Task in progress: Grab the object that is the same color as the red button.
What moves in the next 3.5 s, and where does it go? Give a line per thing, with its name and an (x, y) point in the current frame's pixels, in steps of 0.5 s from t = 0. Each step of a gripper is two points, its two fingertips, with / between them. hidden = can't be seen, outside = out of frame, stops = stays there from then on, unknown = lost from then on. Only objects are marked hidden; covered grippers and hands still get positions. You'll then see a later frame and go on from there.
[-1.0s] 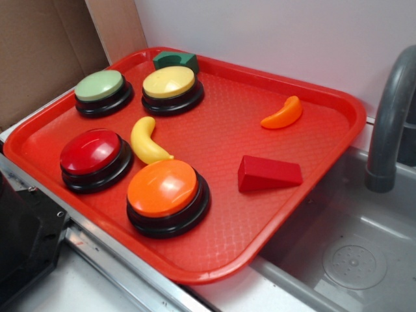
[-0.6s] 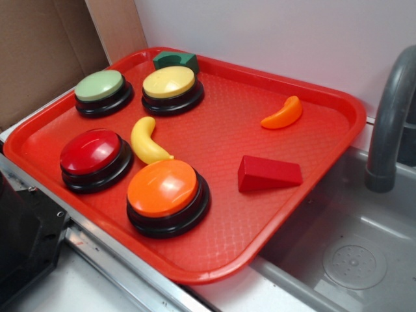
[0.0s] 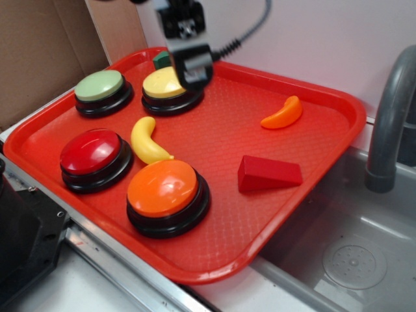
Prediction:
red wedge block: (267, 174) (267, 174) (267, 174) (267, 174) (267, 175) (252, 163) (184, 89) (115, 15)
robot's right gripper: (188, 51)/(202, 86) (247, 130)/(241, 177) (242, 139)/(241, 184) (261, 164)/(259, 207) (267, 175)/(265, 219) (266, 184)/(266, 216) (225, 122)/(229, 153) (124, 3)/(131, 31)

